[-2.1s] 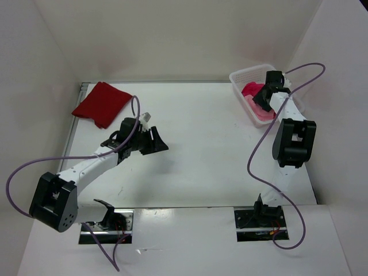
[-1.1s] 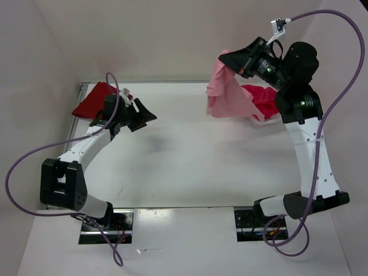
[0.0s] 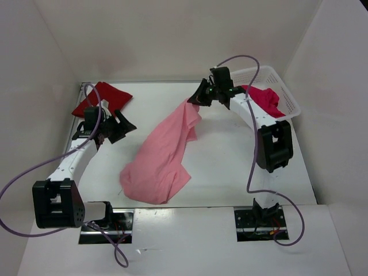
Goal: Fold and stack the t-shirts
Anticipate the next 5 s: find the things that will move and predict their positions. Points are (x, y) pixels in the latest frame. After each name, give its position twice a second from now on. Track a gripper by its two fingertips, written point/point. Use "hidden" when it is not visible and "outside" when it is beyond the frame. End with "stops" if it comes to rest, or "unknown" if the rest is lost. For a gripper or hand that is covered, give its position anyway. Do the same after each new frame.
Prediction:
pink t-shirt: (160, 158) (162, 157) (167, 153) (173, 144) (165, 144) (158, 144) (171, 151) (177, 155) (177, 155) (177, 154) (158, 147)
left gripper: (137, 128)/(126, 136) (138, 149)/(125, 158) (142, 163)/(137, 166) (157, 115)/(154, 117) (140, 111)/(132, 118) (126, 110)/(114, 121) (137, 137)/(125, 146) (139, 153)/(129, 160) (138, 173)/(131, 180) (135, 170)/(131, 175) (124, 140)/(123, 143)
right gripper: (187, 101)/(189, 102) (180, 138)/(189, 140) (184, 172)/(193, 173) (177, 177)/(179, 177) (187, 130)/(189, 131) (198, 90)/(200, 92) (220, 111)/(223, 114) (216, 129)/(223, 134) (196, 165)/(204, 167) (195, 165)/(203, 168) (198, 144)/(200, 146)

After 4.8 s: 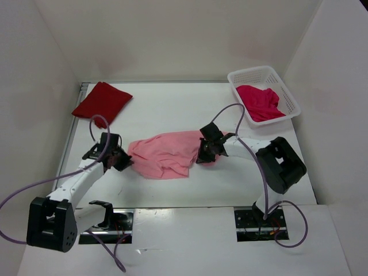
pink t-shirt: (175, 154) (132, 138) (124, 147) (152, 135) (156, 137) (159, 115) (163, 119) (164, 147) (164, 148) (166, 146) (170, 136)
left gripper: (133, 162)/(132, 163) (109, 108)/(109, 114) (130, 119)/(128, 122) (137, 98)/(136, 101) (135, 102)/(134, 105) (115, 78)/(114, 81) (118, 73)/(116, 77) (140, 92)/(133, 99) (141, 112)/(132, 118) (147, 142)/(142, 146) (156, 115)/(150, 119)
right gripper: (196, 162)/(198, 163) (201, 117)/(203, 120) (177, 153)/(185, 154) (167, 122)/(173, 141) (178, 126)/(182, 134) (200, 101)/(201, 104) (210, 98)/(212, 100) (207, 116)/(211, 118) (211, 123)/(217, 126) (212, 149)/(220, 152) (212, 155)/(218, 158)

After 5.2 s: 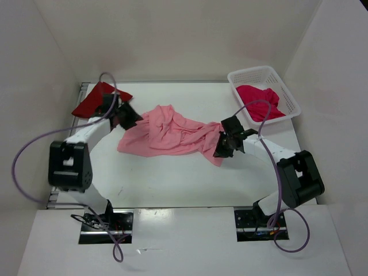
pink t-shirt: (170, 135) (170, 135) (170, 135) (169, 134) (168, 129) (167, 123) (166, 117) (174, 108) (165, 114) (170, 77) (180, 101)
left gripper: (143, 119)/(137, 125) (122, 147)/(118, 154) (124, 149)/(122, 153) (122, 141)/(121, 142) (117, 128)/(116, 130) (111, 116)/(110, 118) (103, 102)/(102, 105) (75, 67)/(74, 70) (101, 69)/(100, 71) (103, 68)/(102, 70) (116, 116)/(110, 123)
right gripper: (213, 156)/(217, 157) (212, 153)/(215, 154) (212, 152)/(217, 155) (211, 158)/(218, 162) (208, 144)/(215, 148) (207, 112)/(212, 115) (208, 79)/(210, 82) (229, 40)/(230, 44) (218, 47)/(220, 49) (230, 53)/(232, 56) (228, 127)/(230, 129)

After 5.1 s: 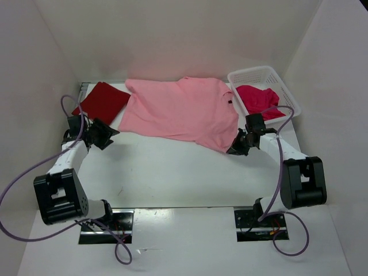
pink t-shirt: (183, 112) (183, 112) (183, 112) (183, 112) (183, 112) (182, 120) (181, 130) (182, 132) (182, 132) (182, 132) (183, 127)
left gripper: (120, 132)/(113, 141) (127, 137)/(123, 143) (127, 130)/(123, 138) (127, 124)/(123, 133) (124, 129)/(123, 133) (119, 141)/(118, 143) (116, 153)/(114, 155) (119, 157)/(116, 161) (121, 164)/(118, 170) (120, 162)/(119, 164) (121, 144)/(120, 146)
right gripper: (226, 152)/(228, 154) (226, 147)/(228, 149) (226, 147)/(228, 148) (227, 146)/(228, 148) (227, 147)/(228, 149) (230, 155)/(232, 157) (235, 165)/(236, 166) (235, 165)/(237, 167) (232, 161)/(234, 164) (234, 162)/(235, 164) (236, 142)/(238, 143)

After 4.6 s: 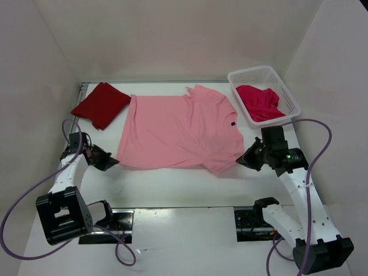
pink t-shirt: (182, 132) (183, 126) (183, 120) (183, 119) (183, 118) (183, 118) (183, 118) (182, 127) (181, 138) (181, 143) (181, 143)
left gripper: (120, 161)/(118, 163) (121, 140)/(120, 142) (123, 127)/(122, 129) (124, 129)/(123, 131) (124, 134)/(121, 139) (124, 138)/(121, 143) (125, 138)/(122, 141) (118, 147)/(117, 149) (114, 156)/(110, 165) (122, 150)/(117, 162) (139, 145)/(137, 146)
right gripper: (235, 160)/(237, 162) (237, 137)/(238, 139) (236, 117)/(237, 119) (231, 108)/(232, 110) (233, 110)/(235, 112) (234, 122)/(238, 128) (235, 138)/(238, 145) (240, 145)/(242, 149) (243, 153)/(246, 158) (230, 151)/(234, 157) (214, 151)/(216, 152)

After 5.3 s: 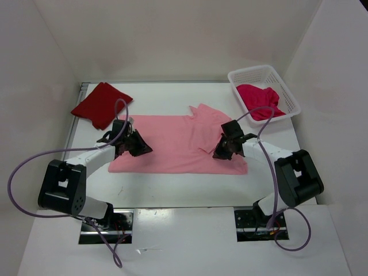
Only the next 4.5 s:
pink t-shirt: (181, 143) (181, 143) (181, 143) (181, 143) (181, 143) (182, 146) (183, 150) stops
left gripper: (153, 150)/(151, 151) (151, 157)/(150, 158) (150, 156)/(149, 157) (145, 150)/(144, 152) (143, 162)/(142, 164) (140, 174)/(139, 175) (136, 154)/(134, 155) (131, 131)/(127, 136) (128, 118)/(121, 127) (128, 119)/(124, 125)
right gripper: (212, 157)/(214, 158) (209, 151)/(212, 152) (204, 137)/(206, 138) (204, 134)/(205, 135) (194, 159)/(196, 160) (197, 168)/(199, 169) (200, 169)/(203, 170) (199, 143)/(203, 145) (197, 112)/(203, 114) (196, 109)/(203, 112)

